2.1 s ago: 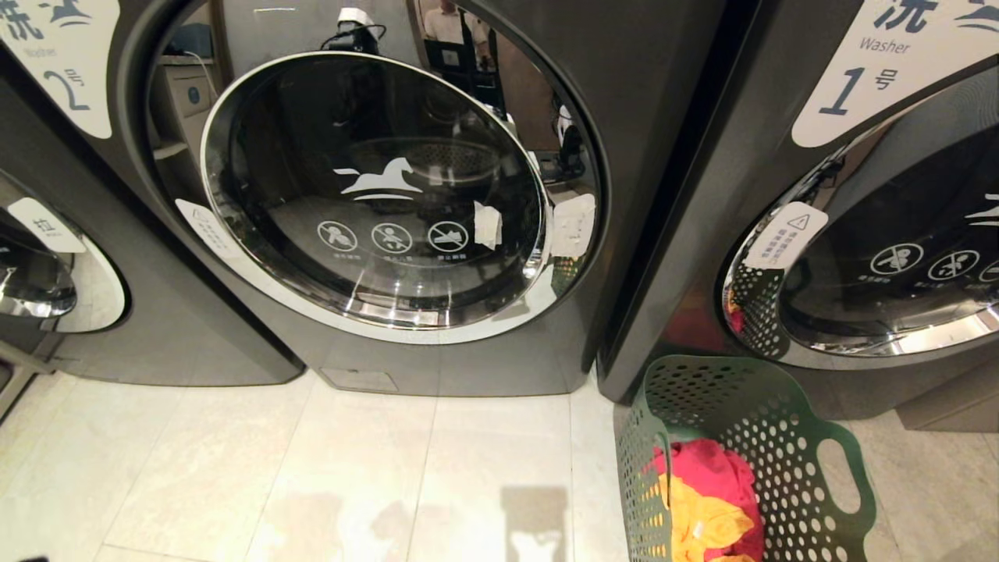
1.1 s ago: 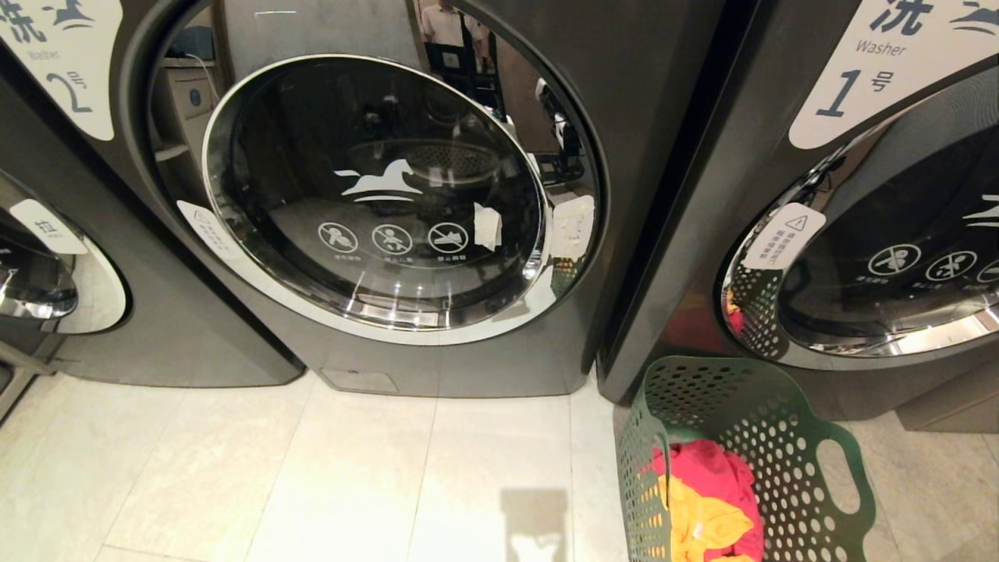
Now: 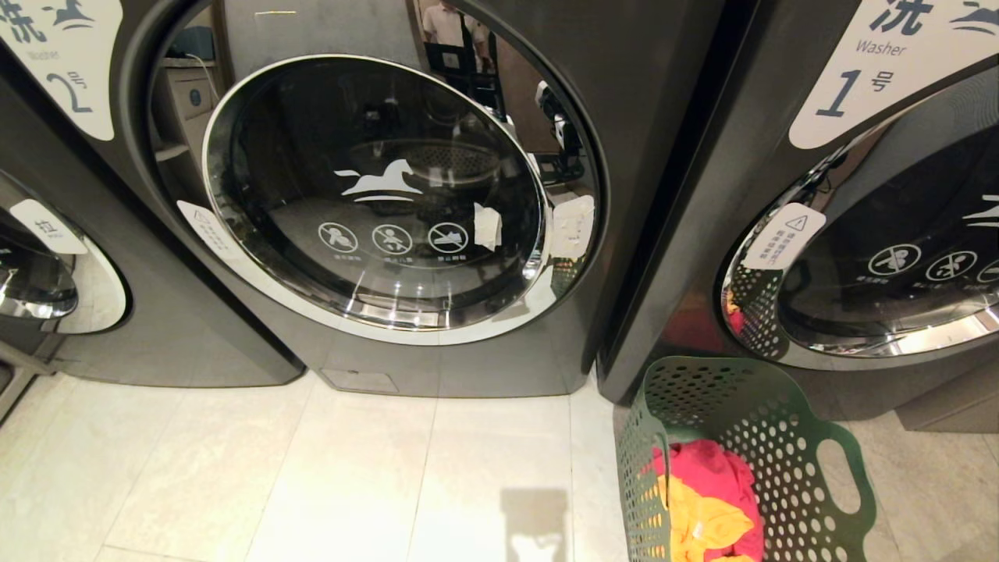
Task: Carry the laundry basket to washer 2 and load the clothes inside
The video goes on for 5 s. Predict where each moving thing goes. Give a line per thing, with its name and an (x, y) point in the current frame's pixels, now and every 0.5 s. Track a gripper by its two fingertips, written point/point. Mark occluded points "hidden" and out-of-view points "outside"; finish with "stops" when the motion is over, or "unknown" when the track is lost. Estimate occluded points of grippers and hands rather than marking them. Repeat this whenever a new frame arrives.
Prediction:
round glass washer door: (375, 150) (386, 178) (405, 223) (413, 250) (403, 253) (392, 256) (346, 257) (292, 259) (270, 259) (216, 273) (103, 327)

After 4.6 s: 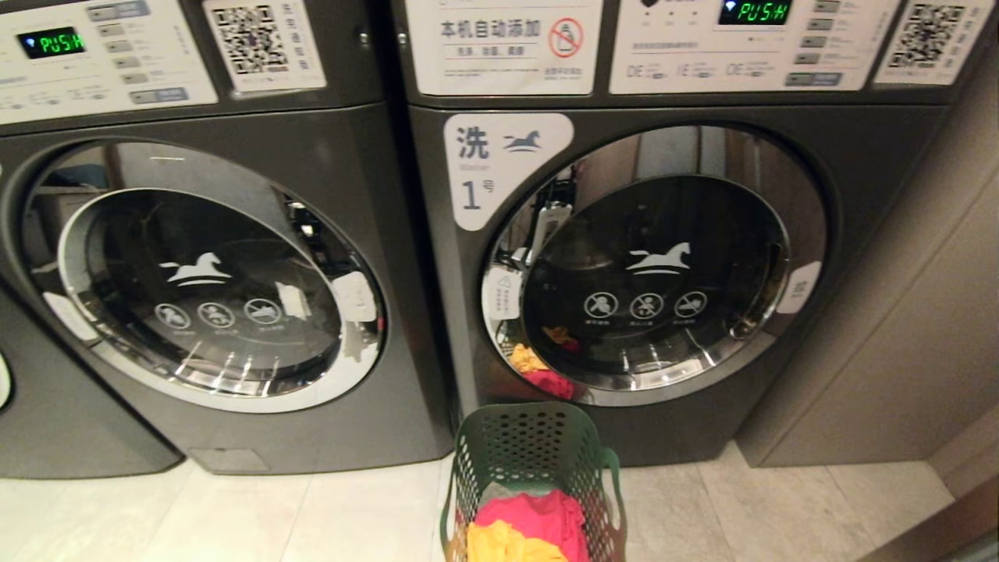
round glass washer door: (201, 276) (78, 339) (70, 343) stops
robot's left gripper: outside outside outside outside outside (85, 435)/(117, 421) (70, 429)/(135, 402) (125, 382)/(180, 382) (153, 358)/(200, 373) (173, 357)/(213, 377) (175, 354)/(217, 371)

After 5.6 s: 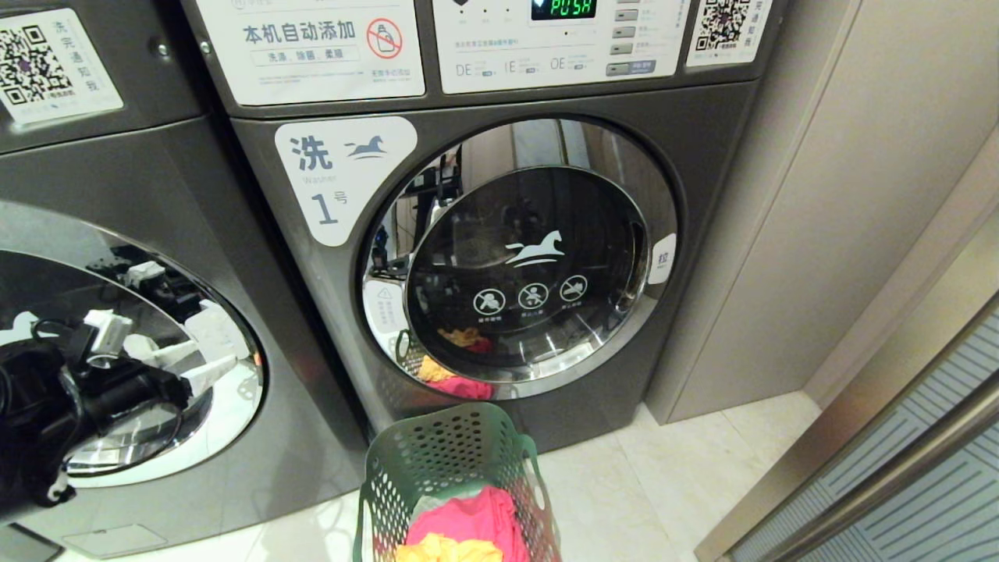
round glass washer door: (70, 343) (70, 343) (70, 343) (70, 343) (70, 343) (70, 343) (68, 343) (64, 346) (61, 352) (58, 360) (55, 367)
robot's left gripper: (203, 348)/(242, 362) (209, 346)/(245, 356) (190, 348)/(226, 357) (185, 357)/(216, 372) (198, 342)/(228, 357) (217, 339)/(244, 355) (229, 342)/(250, 362) (241, 353)/(254, 380) (246, 364)/(258, 392) (238, 373)/(253, 399) (235, 390)/(237, 426)

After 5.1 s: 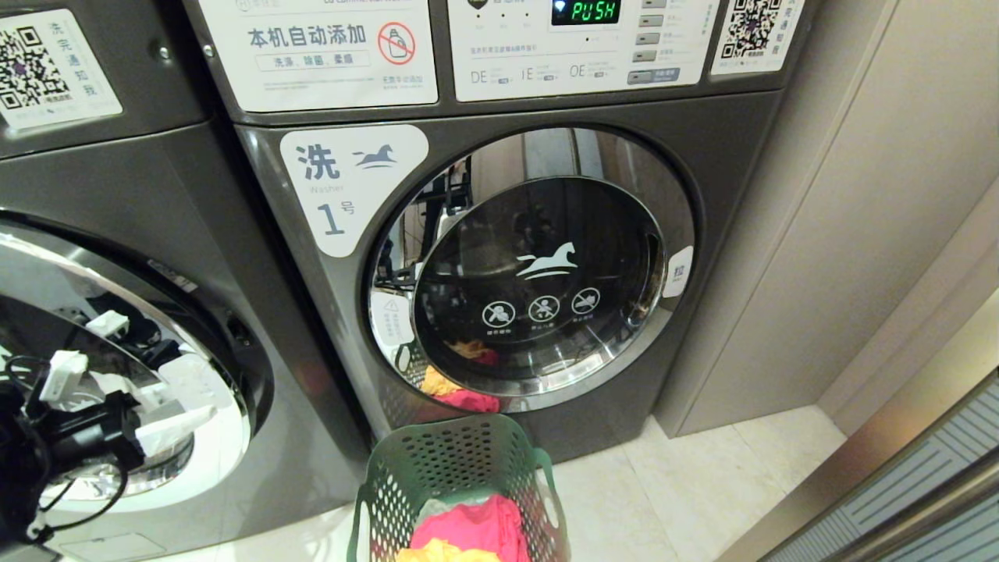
round glass washer door: (55, 368) (47, 379) (33, 404) (11, 449) (0, 500) (0, 544) (0, 560) hidden hidden hidden hidden
robot's left gripper: (231, 390)/(234, 424) (162, 392)/(173, 423) (90, 415)/(106, 443) outside outside stops

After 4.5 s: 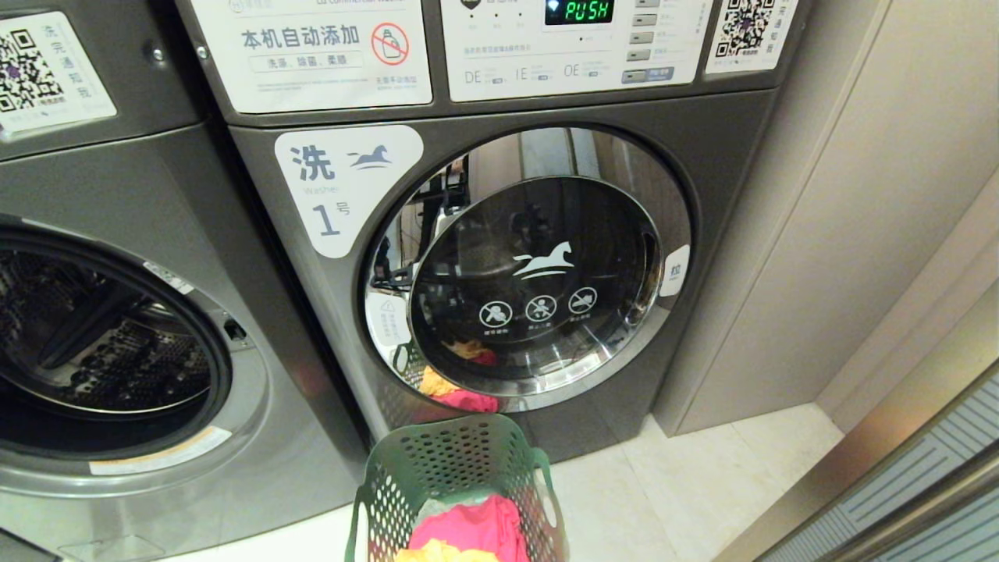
round glass washer door: hidden hidden hidden hidden hidden hidden hidden hidden hidden (0, 353) (19, 336)
robot's left gripper: outside outside (71, 478)/(76, 478) outside outside stops

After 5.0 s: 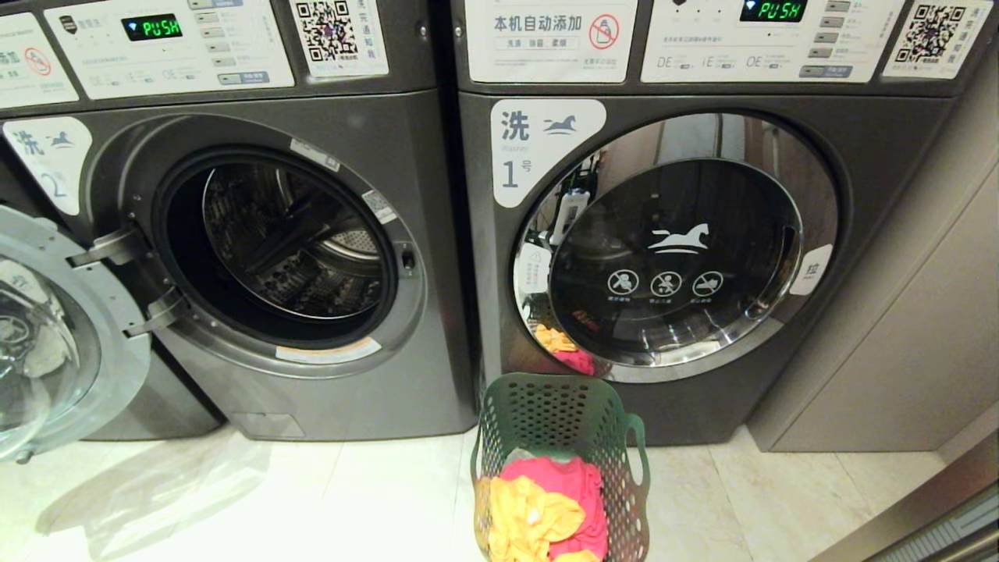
round glass washer door: (19, 336) (19, 346) (49, 344) (79, 347) (106, 347) (122, 349) (112, 377) (87, 421) (81, 431) (75, 433) (59, 443)

